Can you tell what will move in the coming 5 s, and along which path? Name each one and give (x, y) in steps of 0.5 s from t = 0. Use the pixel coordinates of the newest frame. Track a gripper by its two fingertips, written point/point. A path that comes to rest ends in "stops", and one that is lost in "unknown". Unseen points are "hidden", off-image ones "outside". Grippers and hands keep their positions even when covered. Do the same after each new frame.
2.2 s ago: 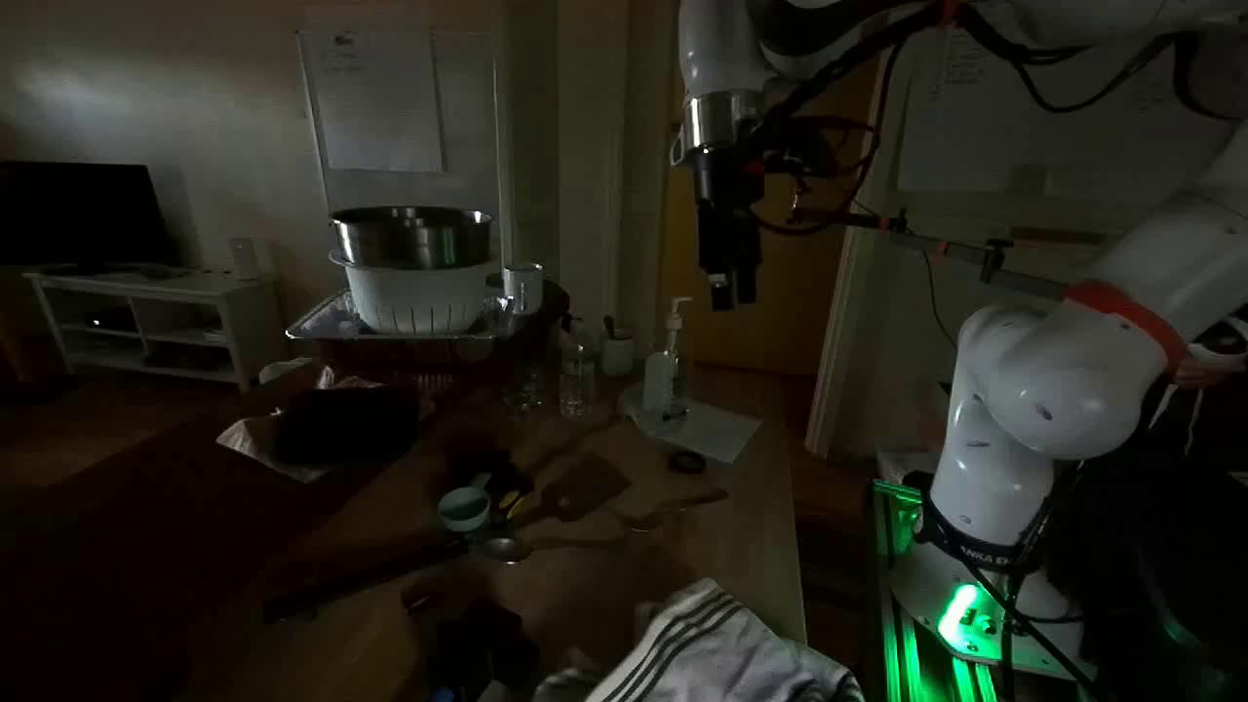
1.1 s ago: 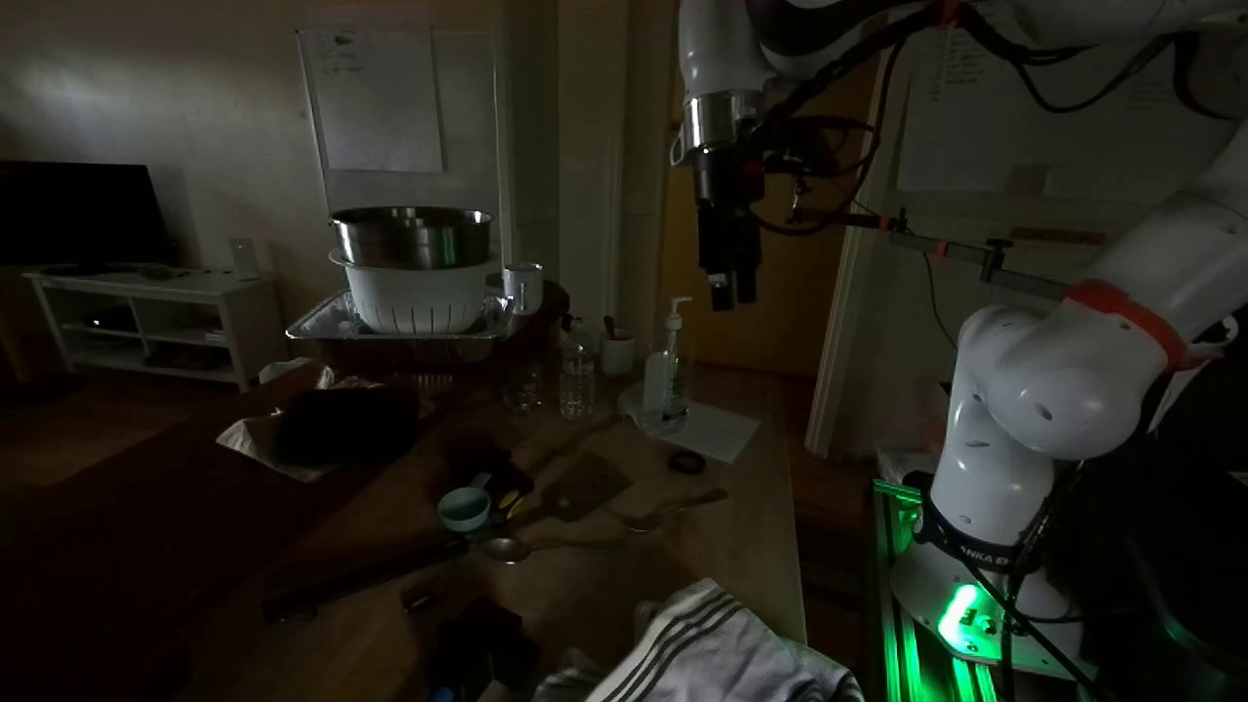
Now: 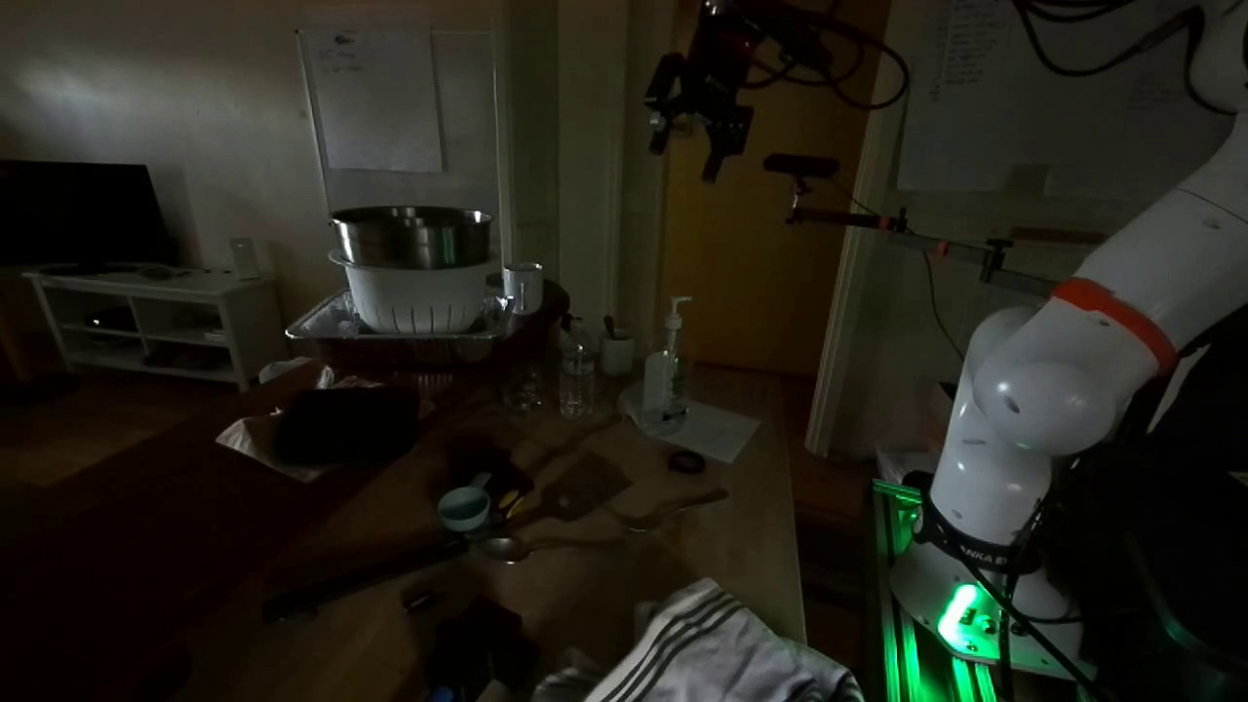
gripper: (705, 183)/(657, 158) (692, 144)/(641, 112) (692, 144)/(640, 112) (609, 124)/(555, 85) (532, 148)/(476, 115) (531, 174)/(479, 146) (526, 201)/(476, 176) (508, 244)/(460, 223) (494, 253)/(461, 239) (477, 237)/(469, 233) (473, 233)/(465, 230)

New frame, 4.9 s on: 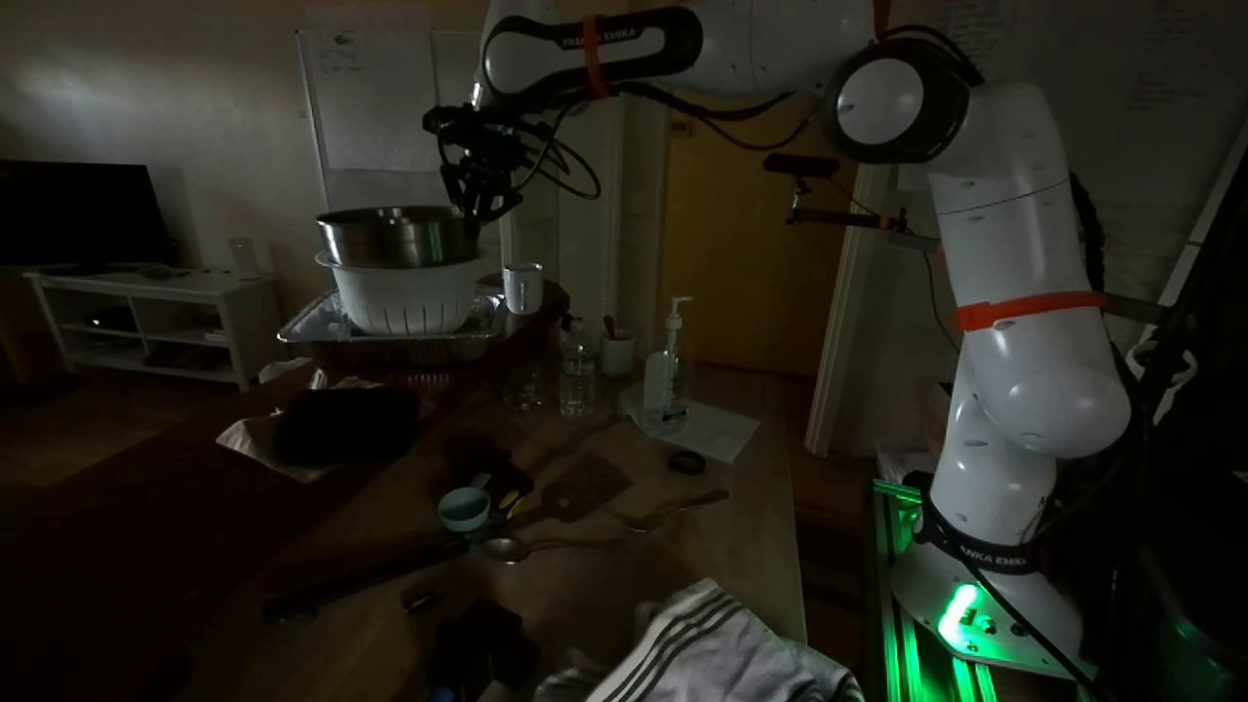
stainless steel mixing bowl: (400, 252) (386, 193) (409, 146) (499, 129) (620, 166) (697, 223) (725, 267) (721, 282) (731, 299) (738, 313) (740, 320)
gripper: (475, 236)/(468, 233) (463, 199)/(456, 195) (470, 144)/(463, 138) (564, 130)/(559, 125) (668, 159)/(664, 155) (736, 216)/(733, 213) (747, 255)/(744, 252) (744, 276)/(742, 273) (749, 298)/(747, 294) (759, 304)/(757, 300) (761, 314)/(758, 310)

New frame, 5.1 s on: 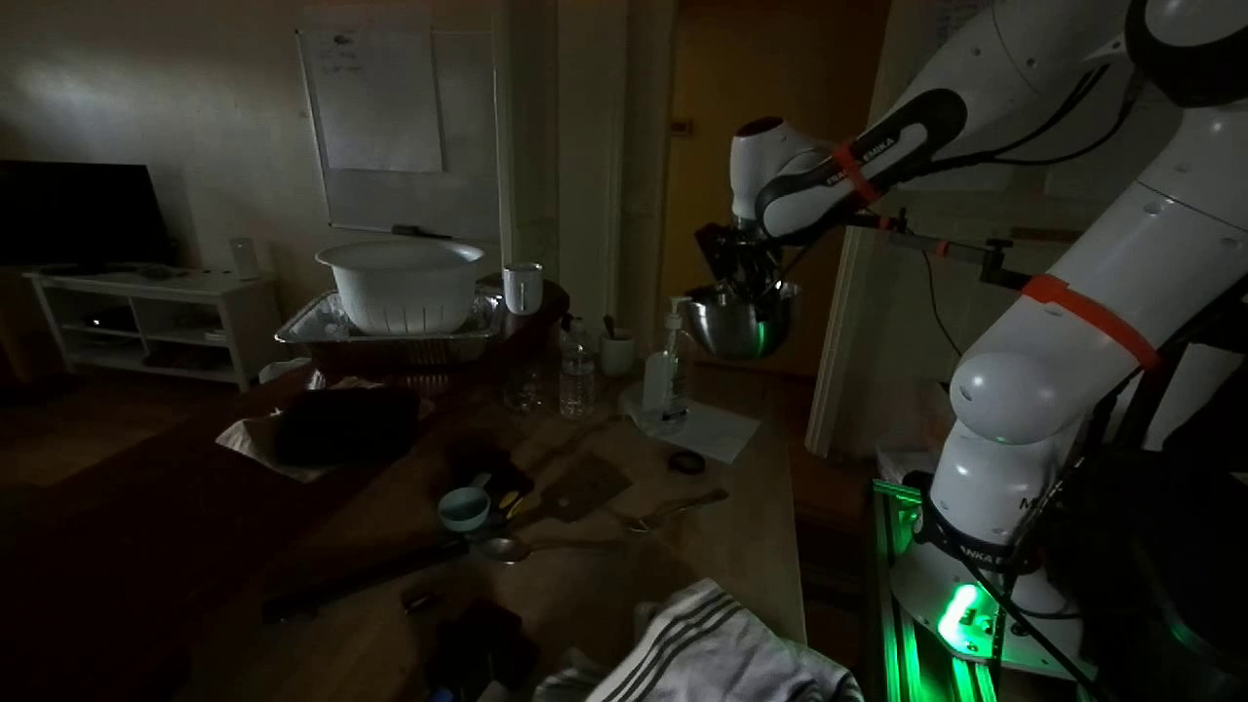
stainless steel mixing bowl: (741, 322) (737, 336) (736, 340) (734, 342) (732, 348) (730, 356) stops
gripper: (762, 318)/(760, 314) (761, 336)/(759, 332) (756, 341)/(753, 337) (756, 346)/(753, 341) (754, 351)/(751, 347) (755, 362)/(752, 358) (754, 362)/(745, 348) (757, 345)/(740, 315) (772, 329)/(764, 303) (774, 319)/(769, 296) (762, 298)/(749, 284)

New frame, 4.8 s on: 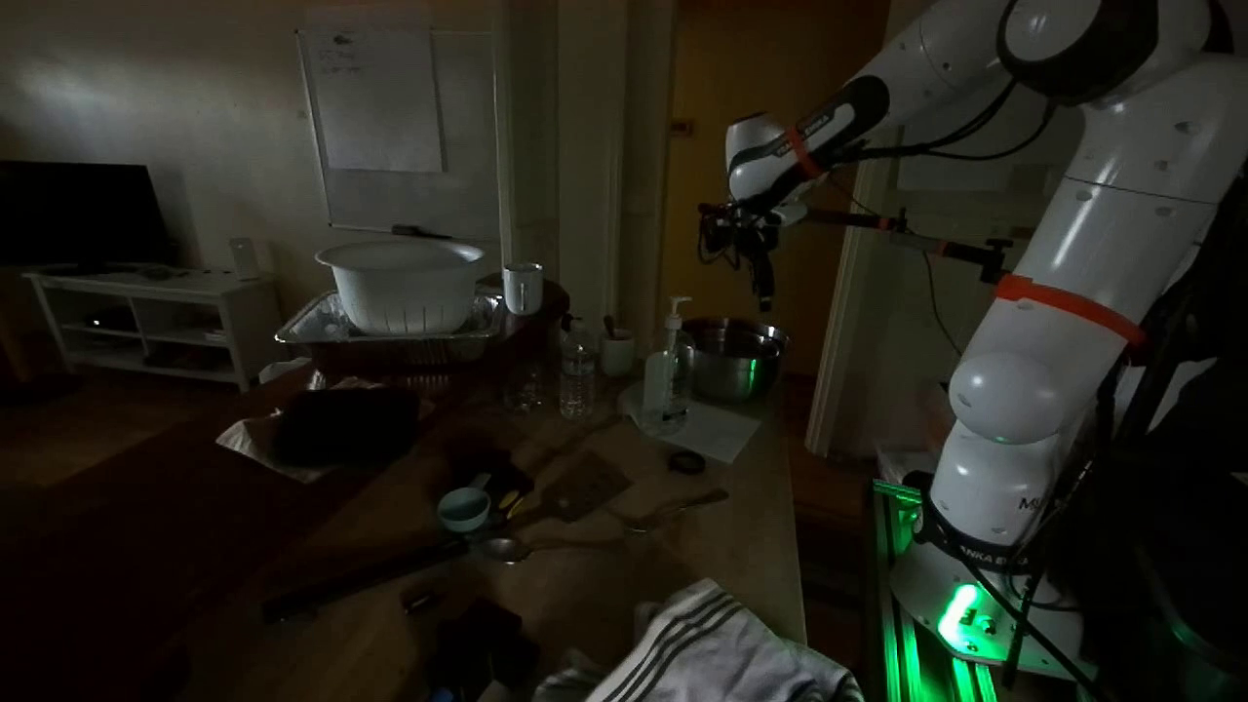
gripper: (766, 310)/(759, 291) (764, 294)/(745, 283) (759, 301)/(741, 291) (743, 313)/(730, 305) (737, 312)/(724, 303) (723, 318)/(710, 303) (717, 333)/(706, 316) (717, 333)/(707, 315) (721, 323)/(713, 302) (724, 333)/(716, 312) (724, 338)/(720, 323)

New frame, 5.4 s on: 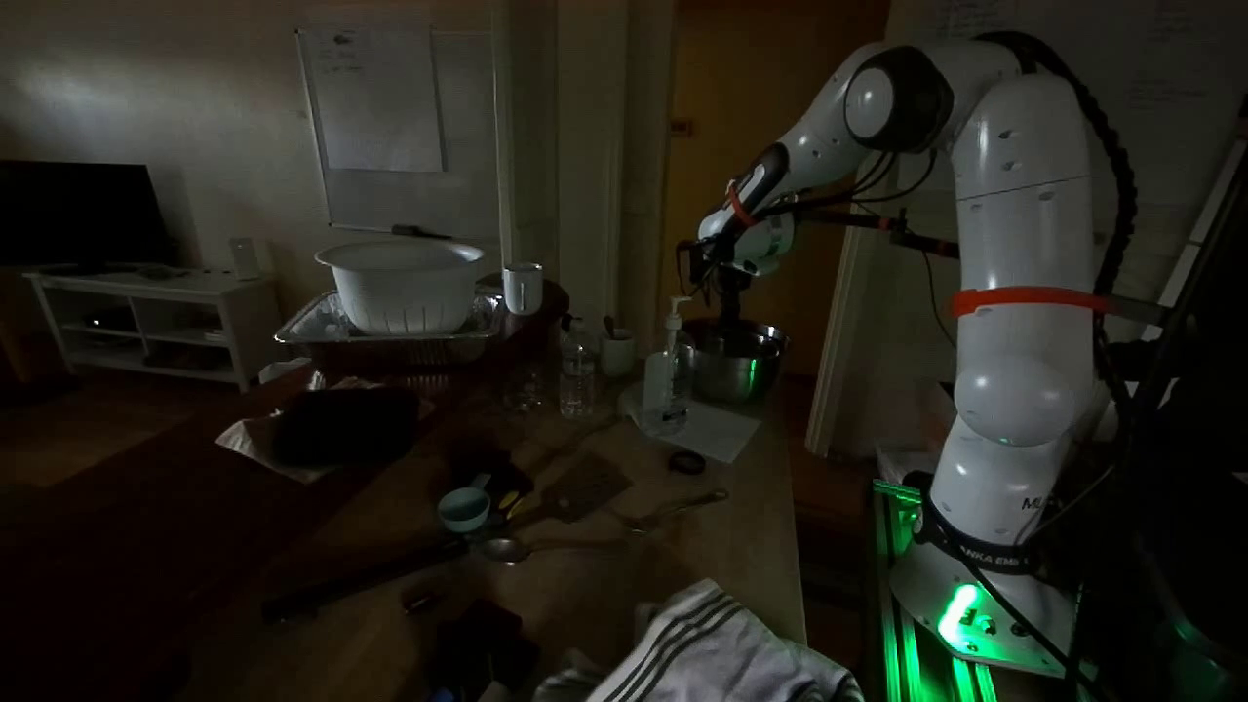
gripper: (727, 337)/(725, 322) (725, 334)/(724, 329) (727, 331)/(727, 329) (738, 313)/(738, 311) (740, 308)/(739, 307) (732, 311)/(729, 301) (723, 328)/(716, 309) (724, 335)/(715, 316) stops

